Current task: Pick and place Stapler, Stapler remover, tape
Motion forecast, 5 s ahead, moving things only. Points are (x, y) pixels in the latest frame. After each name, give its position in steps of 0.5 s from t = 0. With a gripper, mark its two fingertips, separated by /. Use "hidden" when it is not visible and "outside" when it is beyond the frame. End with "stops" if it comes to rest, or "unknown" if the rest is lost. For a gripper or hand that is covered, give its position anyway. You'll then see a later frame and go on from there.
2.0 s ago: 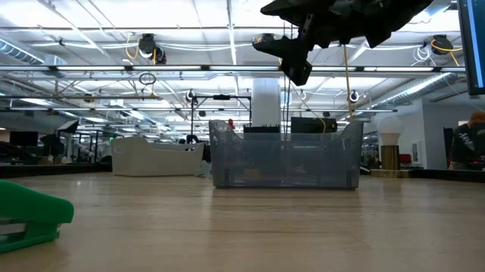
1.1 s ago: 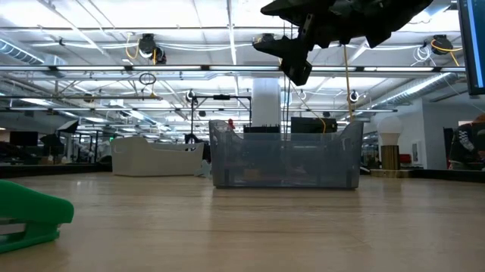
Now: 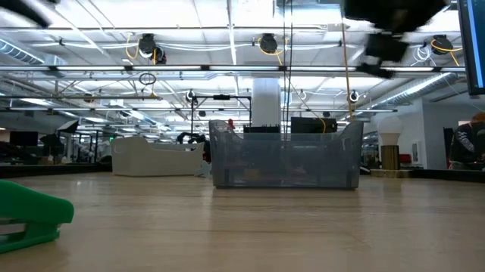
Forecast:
robot's left gripper: (47, 24)/(55, 8) outside (125, 10)/outside (122, 18)/(128, 5) (126, 7)/outside (126, 7)/outside (148, 3)/outside outside outside outside outside
robot's right gripper: (399, 10)/(385, 49) outside outside outside outside outside outside (394, 24)/(392, 29) outside outside outside

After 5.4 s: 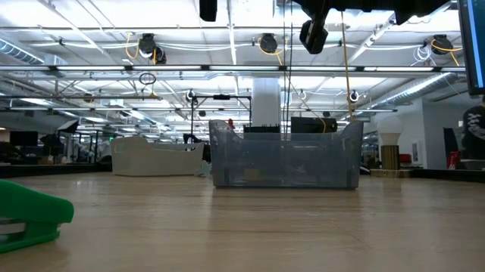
blue tape roll: hidden (290, 0) (278, 2) (274, 8) hidden hidden hidden hidden hidden hidden hidden
robot's left gripper: outside outside outside outside (240, 11)/(242, 5) outside outside outside outside outside outside
robot's right gripper: outside (267, 1)/(267, 6) (265, 18)/(265, 22) (268, 13)/(268, 25) outside/(304, 28) outside/(310, 28) stops

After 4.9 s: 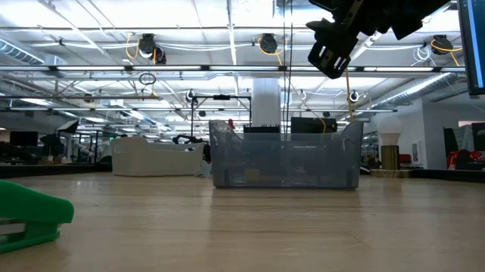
robot's left gripper: outside outside (15, 18)/outside (137, 36)/(146, 4) (164, 52)/(171, 28) (167, 54)/(174, 32) (151, 73)/(159, 53) (141, 83)/(145, 65) (139, 82)/(142, 63) (140, 82)/(143, 63) (147, 74)/(151, 53)
robot's right gripper: outside/(310, 27) outside/(309, 27) (410, 32)/(396, 69) outside outside outside outside outside outside outside outside

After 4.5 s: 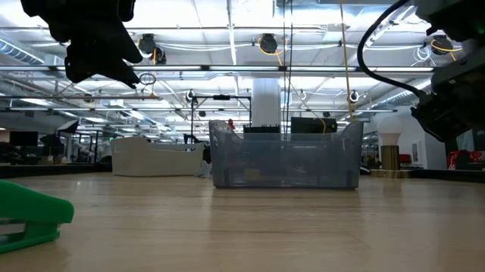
green staple remover: hidden (480, 180) (390, 35) (362, 24) (334, 14) (307, 4) (302, 5) (297, 6) (294, 9) (292, 32) (290, 31)
robot's left gripper: (140, 82)/(143, 63) (147, 74)/(151, 53) (208, 1)/outside outside outside (300, 6)/outside (298, 19)/outside (298, 18)/outside (297, 14)/outside (294, 22)/outside (294, 24)/outside
robot's right gripper: outside outside (385, 31)/(387, 43) outside/(314, 8) outside/(306, 3) (303, 3)/(300, 12) (289, 7)/(287, 15) (289, 5)/(287, 14) (287, 8)/(285, 16) (285, 22)/(284, 29) (285, 26)/(283, 33)

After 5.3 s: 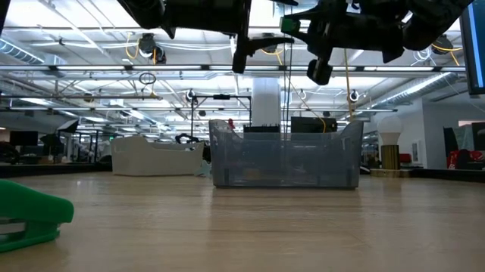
green staple remover: (289, 25) (289, 25) (288, 31) (270, 59) (220, 107) (180, 146) hidden hidden hidden hidden hidden
robot's left gripper: (293, 36)/(298, 2) (294, 30)/(297, 12) (294, 27)/(295, 19) (272, 65)/(275, 59) (198, 123)/(202, 121) (185, 151)/(189, 150) (186, 153)/(195, 152) (218, 96)/(225, 89) (234, 34)/(237, 19) (217, 9)/outside outside
robot's right gripper: (285, 22)/(283, 30) (283, 23)/(282, 30) (286, 17)/(283, 32) (308, 8)/(300, 36) (292, 35)/(288, 56) (290, 46)/(288, 63) (291, 49)/(289, 65) (291, 50)/(290, 64) (293, 49)/(290, 63) (296, 48)/(292, 62) (297, 47)/(293, 62)

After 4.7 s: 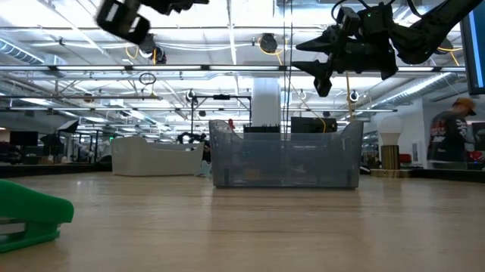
green stapler: (29, 215) (29, 215) (29, 215) (29, 215) (29, 215) (29, 215) (29, 215) (29, 215) (29, 215) (22, 216) (94, 171)
robot's left gripper: outside outside (87, 50)/(110, 26) (75, 53)/(101, 31) (92, 89)/(145, 45) (135, 69)/(187, 18) (97, 76)/(161, 33) outside/(68, 127) outside/(13, 248) outside (68, 190)/(79, 189)

